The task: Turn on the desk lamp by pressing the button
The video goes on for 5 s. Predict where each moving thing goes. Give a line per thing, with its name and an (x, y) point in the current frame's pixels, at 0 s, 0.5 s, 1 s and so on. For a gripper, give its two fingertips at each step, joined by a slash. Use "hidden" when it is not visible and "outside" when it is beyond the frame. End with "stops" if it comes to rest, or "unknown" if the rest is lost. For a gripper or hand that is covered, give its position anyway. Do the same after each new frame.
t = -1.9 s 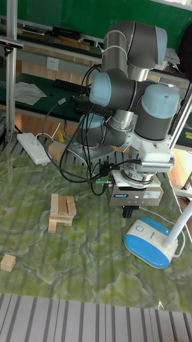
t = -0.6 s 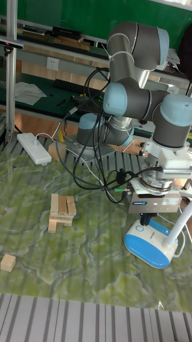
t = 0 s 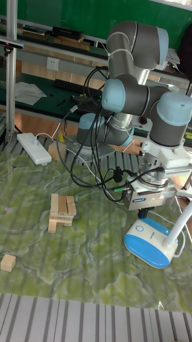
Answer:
black two-finger robot gripper: (140, 218)/(143, 218) (138, 218)/(141, 218) (138, 217)/(140, 217) (139, 217)/(142, 217) (141, 217)/(144, 217) (140, 216)/(143, 216) (138, 215)/(141, 215) (138, 213)/(141, 213) (139, 212)/(142, 211) (141, 214)/(144, 214) (143, 218)/(146, 217)

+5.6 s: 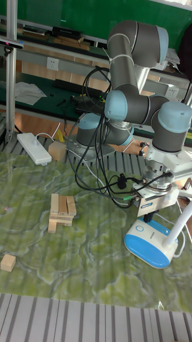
black two-finger robot gripper: (146, 222)/(148, 221) (145, 221)/(147, 220) (143, 223)/(145, 222) (139, 228)/(141, 227) (138, 230)/(140, 229) (139, 231)/(141, 230) (139, 229)/(141, 228) stops

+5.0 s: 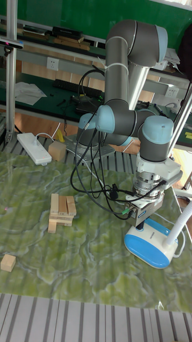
black two-finger robot gripper: (138, 229)/(140, 228) (138, 230)/(140, 229) (138, 230)/(140, 229) (138, 230)/(140, 229) (138, 229)/(140, 228) (136, 222)/(138, 221) (134, 216)/(137, 215) (131, 209)/(134, 209) (124, 202)/(127, 202) (117, 196)/(120, 196) (112, 190)/(115, 191)

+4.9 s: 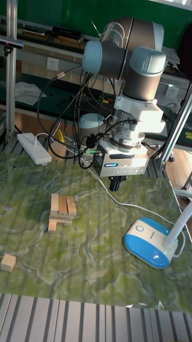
black two-finger robot gripper: (112, 190)/(115, 191) (112, 192)/(116, 192) (113, 193)/(117, 193) (113, 194)/(117, 194) (113, 194)/(116, 194) (113, 194)/(116, 195) (112, 194)/(116, 195) stops

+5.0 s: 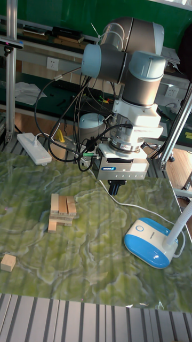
black two-finger robot gripper: (111, 194)/(114, 194) (110, 193)/(113, 194) (108, 193)/(111, 193) (107, 192)/(110, 192) (106, 192)/(110, 192) (106, 192)/(109, 192) (104, 191)/(107, 192) (101, 191)/(105, 192) (100, 191)/(103, 191) (99, 191)/(102, 191) (98, 190)/(101, 190)

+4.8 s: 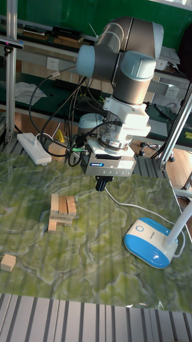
black two-finger robot gripper: (98, 190)/(101, 191) (98, 189)/(101, 190) (98, 189)/(102, 189) (98, 189)/(101, 189) (97, 188)/(100, 189) (96, 188)/(100, 188) (97, 186)/(100, 187) (97, 185)/(101, 185) (98, 186)/(102, 186) (99, 186)/(103, 187) (100, 187)/(104, 187)

